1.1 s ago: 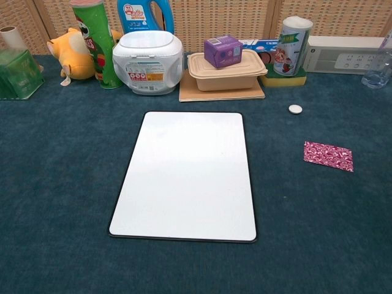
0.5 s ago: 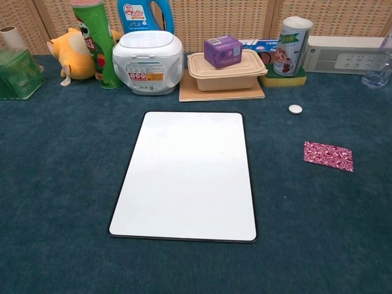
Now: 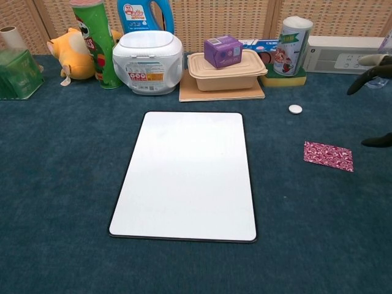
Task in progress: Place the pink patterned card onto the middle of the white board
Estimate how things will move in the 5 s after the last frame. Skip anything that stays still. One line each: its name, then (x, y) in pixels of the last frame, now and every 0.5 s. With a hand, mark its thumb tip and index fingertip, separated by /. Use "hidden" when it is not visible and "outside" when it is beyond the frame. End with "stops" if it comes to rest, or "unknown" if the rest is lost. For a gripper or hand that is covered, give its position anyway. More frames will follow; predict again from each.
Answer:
pink patterned card: (328, 156) (328, 156) (328, 156) (328, 156) (329, 156) (329, 156) (327, 150) (285, 134) (219, 138) (206, 148) (206, 148)
robot hand: (362, 143)/(349, 94) (333, 165)/(322, 126) (323, 175)/(312, 138) (320, 173)/(313, 142) (323, 172)/(317, 144) (323, 172)/(317, 142) (316, 161)/(315, 137) (275, 148)/(273, 123) (211, 152)/(208, 128) (200, 157)/(189, 99) (256, 129)/(244, 92)

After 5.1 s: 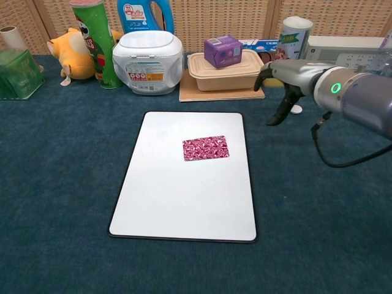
white round magnet: (295, 109) (295, 109) (295, 109) (295, 109) (295, 109) (294, 110) (273, 115) (233, 128) (208, 139) (204, 144) (203, 146)
robot hand: (267, 124)/(255, 90) (286, 115)/(278, 93) (293, 113)/(290, 98) (295, 114)/(292, 101) (294, 115)/(292, 104) (292, 115)/(290, 105) (273, 121)/(269, 110) (233, 135)/(228, 122) (208, 146)/(203, 133) (203, 150)/(199, 138) (211, 136)/(199, 103)

